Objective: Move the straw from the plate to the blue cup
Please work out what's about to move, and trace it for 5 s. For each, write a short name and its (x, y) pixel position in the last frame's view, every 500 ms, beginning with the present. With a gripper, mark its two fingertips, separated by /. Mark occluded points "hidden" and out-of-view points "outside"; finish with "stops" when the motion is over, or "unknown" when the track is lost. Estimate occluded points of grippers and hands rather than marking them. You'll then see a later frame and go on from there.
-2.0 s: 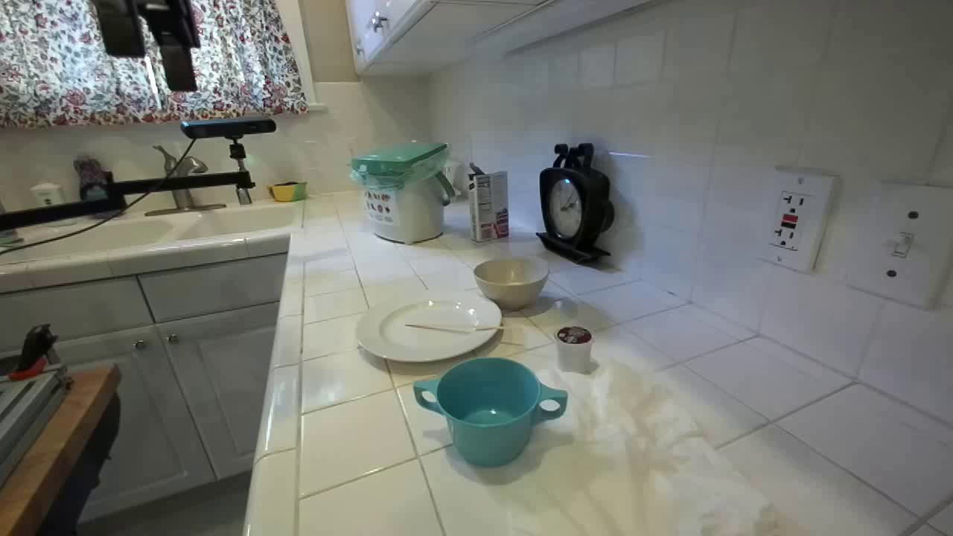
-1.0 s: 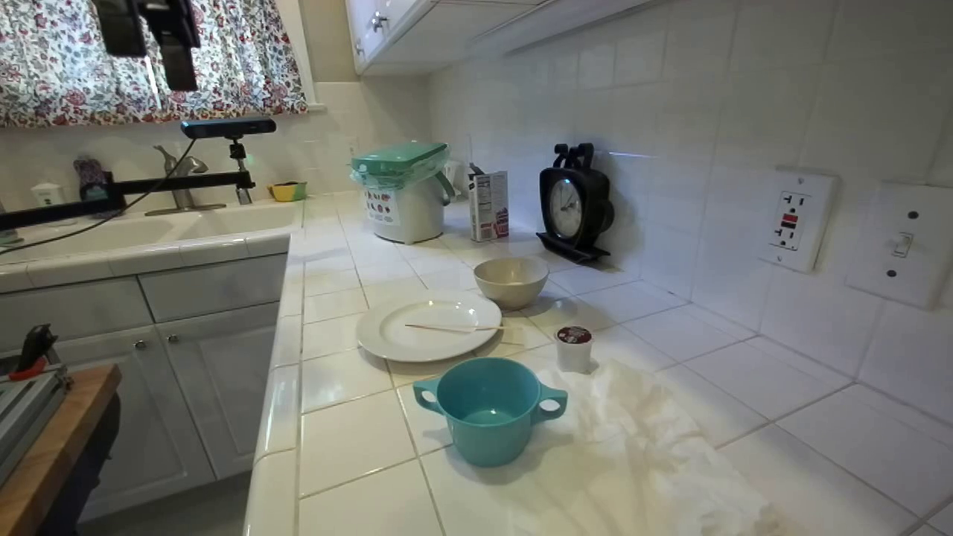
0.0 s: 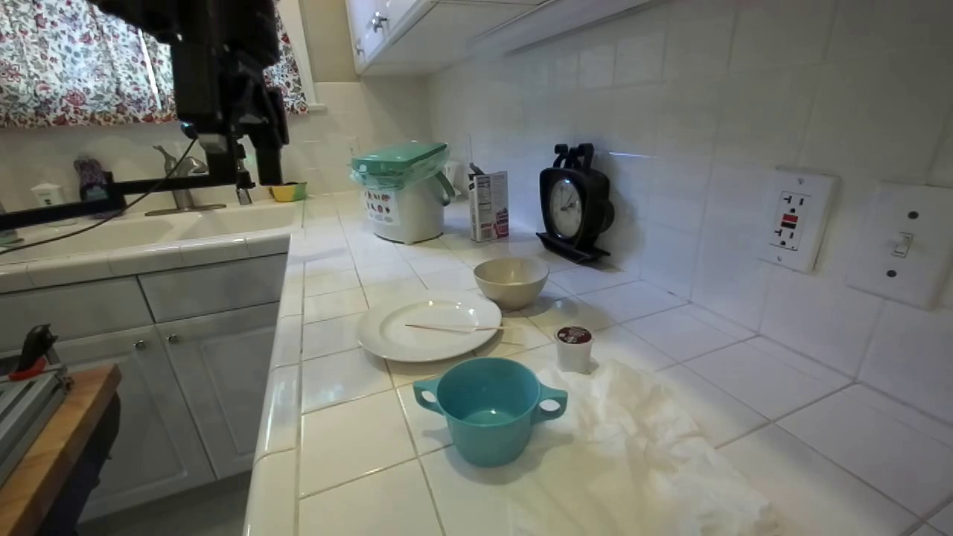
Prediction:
gripper: (229, 182)/(271, 186) (317, 248)/(351, 234) (397, 275)/(421, 254) (442, 295)/(460, 271) (453, 301)/(470, 277) (455, 307)/(472, 283) (475, 320)/(490, 293) (500, 334)/(514, 306) (511, 338)/(520, 317) (517, 332)/(520, 325) (520, 329)/(521, 328)

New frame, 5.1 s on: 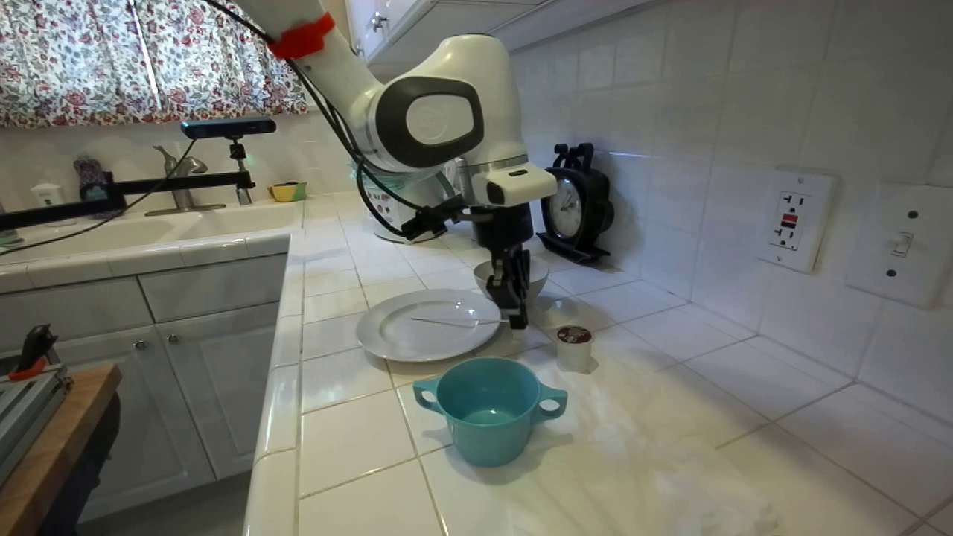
thin pale straw: (463, 320) (456, 310) (450, 300) (443, 290) (432, 286) (440, 283) (459, 301) (481, 328) (502, 355) (519, 376) (536, 396)
gripper: (520, 330)/(521, 328) (524, 325)/(525, 323) (522, 312)/(524, 310) (499, 303)/(501, 301) (481, 300)/(484, 299) (485, 304)/(489, 302) (510, 305)/(515, 303) (531, 320)/(539, 318) (542, 377)/(551, 375) (571, 432)/(580, 430) (589, 444)/(598, 442)

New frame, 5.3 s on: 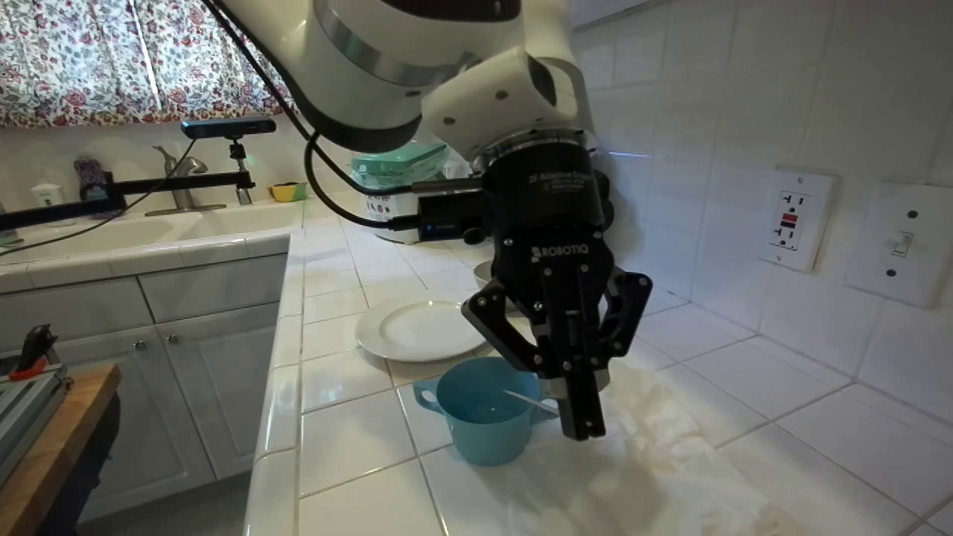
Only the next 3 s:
gripper: (586, 439)/(594, 437) (587, 444)/(595, 442) (576, 437)/(609, 428) (550, 383)/(641, 356) (496, 354)/(589, 327) (469, 320)/(538, 289) (399, 269)/(453, 239)

